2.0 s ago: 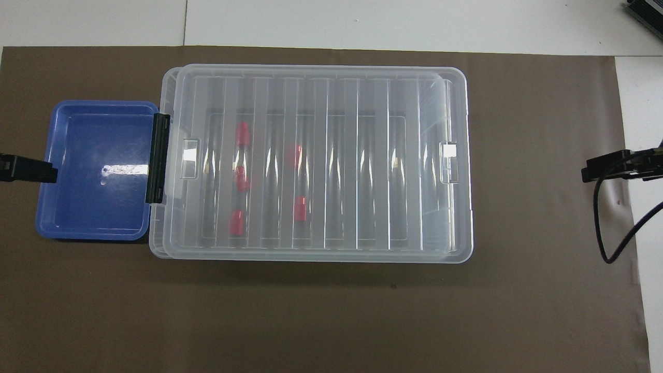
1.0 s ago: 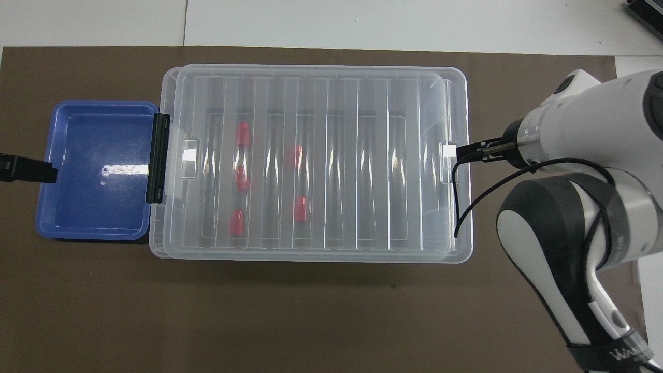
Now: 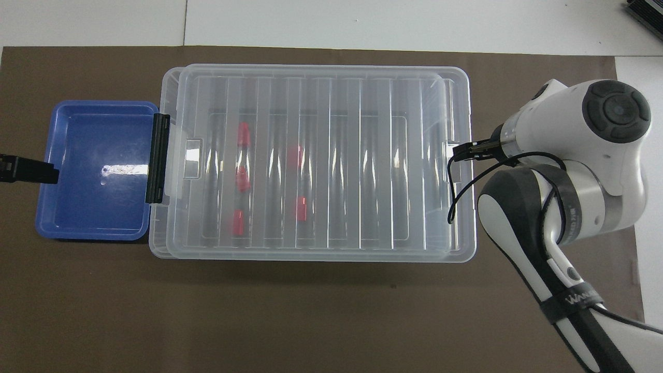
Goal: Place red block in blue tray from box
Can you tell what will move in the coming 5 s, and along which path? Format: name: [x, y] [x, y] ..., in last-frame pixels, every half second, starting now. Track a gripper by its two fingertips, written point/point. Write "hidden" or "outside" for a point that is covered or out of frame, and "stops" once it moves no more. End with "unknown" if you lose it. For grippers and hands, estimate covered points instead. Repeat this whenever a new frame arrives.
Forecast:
clear plastic lid: [323, 163] [335, 162] [357, 162] [373, 162] [388, 162] [395, 162] [404, 162] [409, 163] stops
robot's left gripper: [49, 175]/outside [49, 177]/outside [55, 178]/outside [84, 175]/[23, 173] [89, 173]/[27, 174] [97, 170]/[35, 176] [117, 158]/[58, 173] [172, 142]/[122, 162] [236, 147]/[193, 163] [240, 144]/[201, 160] [251, 159]/[215, 172]
robot's right gripper: [506, 150]/[464, 155] [520, 147]/[476, 153] [541, 146]/[496, 151] [556, 148]/[511, 151] [570, 149]/[524, 152] [579, 150]/[532, 153] [588, 149]/[540, 153] [594, 151]/[547, 155] [603, 148]/[553, 151] [627, 164]/[573, 161] [643, 171]/[586, 168]

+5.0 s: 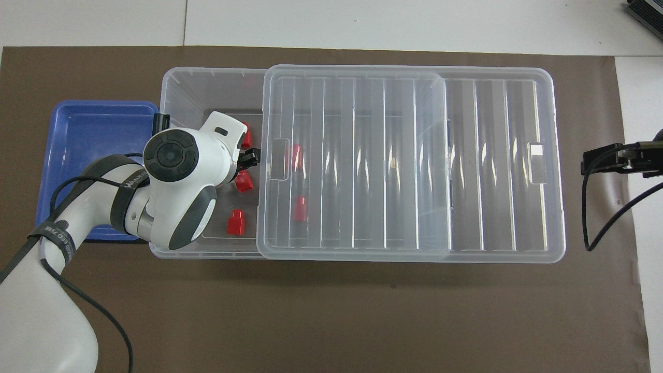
clear plastic lid: [410, 163] [410, 163] [410, 163] [410, 163] [410, 163] [410, 163] [410, 163] [410, 163] [410, 163] [387, 164] [356, 164]
red block: [242, 179] [242, 179] [244, 179] [240, 173] [231, 157] [222, 153] [175, 149] [97, 139] [94, 152] [84, 173] [100, 179]
robot's left gripper: [251, 159]/[215, 172] [255, 172]/[221, 182] [253, 176]/[228, 184] [244, 170]/[232, 174] [236, 149]/[222, 155] [221, 148]/[206, 153] [154, 144]/[136, 147] [81, 136]/[63, 135] [103, 161]/[88, 161] [91, 174]/[77, 173] [106, 180]/[92, 180]
robot's right gripper: [643, 171]/[586, 168] [641, 181]/[584, 177] [641, 184]/[584, 180] [642, 184]/[585, 180] [641, 183]/[585, 179] [626, 167]/[584, 166] [587, 159]/[587, 159] [578, 154]/[578, 154] [560, 152]/[559, 152] [536, 151]/[536, 151] [505, 152]/[505, 152]

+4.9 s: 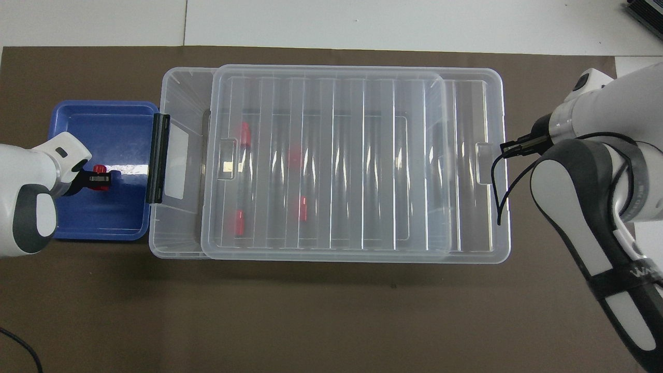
clear plastic lid: [357, 164] [344, 164] [329, 164] [322, 164] [317, 164] stops
robot's left gripper: [105, 178]/[91, 179] [111, 182]/[97, 182] [120, 178]/[83, 177] [93, 161]/[48, 159] [64, 169]/[9, 167] [71, 176]/[14, 172] [75, 180]/[18, 177] [67, 187]/[8, 184] [63, 186]/[3, 182] [68, 187]/[7, 182] [69, 188]/[8, 183]
robot's right gripper: [509, 152]/[508, 152] [487, 154]/[486, 154] [479, 153]/[479, 153] [469, 155]/[469, 155] [470, 155]/[469, 155] [513, 147]/[505, 149] [590, 170]/[541, 171] [631, 186]/[574, 183] [629, 184]/[572, 183] stops

